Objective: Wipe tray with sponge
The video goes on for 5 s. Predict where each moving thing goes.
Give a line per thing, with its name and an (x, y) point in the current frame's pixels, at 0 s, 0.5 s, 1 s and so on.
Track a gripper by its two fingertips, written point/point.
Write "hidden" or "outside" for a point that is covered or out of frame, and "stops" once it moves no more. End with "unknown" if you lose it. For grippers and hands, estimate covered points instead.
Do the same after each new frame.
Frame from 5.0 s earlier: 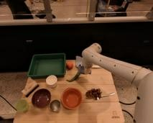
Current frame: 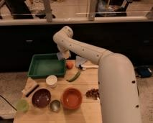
blue sponge: (62, 56) (62, 56) (61, 56) (61, 56) (60, 56) (60, 56) (59, 56) (59, 57) (58, 57) stops
robot's right gripper: (63, 55)/(63, 54) (62, 55)/(62, 54) (62, 55)/(61, 54) (61, 54)/(60, 54) (60, 54)/(60, 54) (60, 55)/(59, 54) stops

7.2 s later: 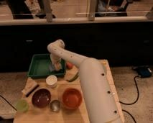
blue sponge: (54, 68) (52, 67) (51, 66) (51, 66) (52, 66) (53, 67) (51, 69) (55, 67) (53, 67) (53, 69) (56, 69)
robot's right gripper: (55, 67)/(55, 67) (56, 65)/(56, 65) (52, 65)/(51, 64) (52, 69)/(52, 68) (57, 67)/(56, 66) (52, 66)/(52, 66) (53, 70)/(52, 69) (57, 67)/(57, 66) (53, 66)/(52, 65) (53, 70)/(53, 69) (58, 67)/(58, 66)

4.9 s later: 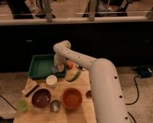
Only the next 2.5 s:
blue sponge: (56, 70) (53, 68) (52, 67) (55, 69) stops
robot's right gripper: (58, 68)/(58, 67) (54, 65)/(53, 64) (51, 69)/(51, 68) (57, 69)/(56, 68) stops

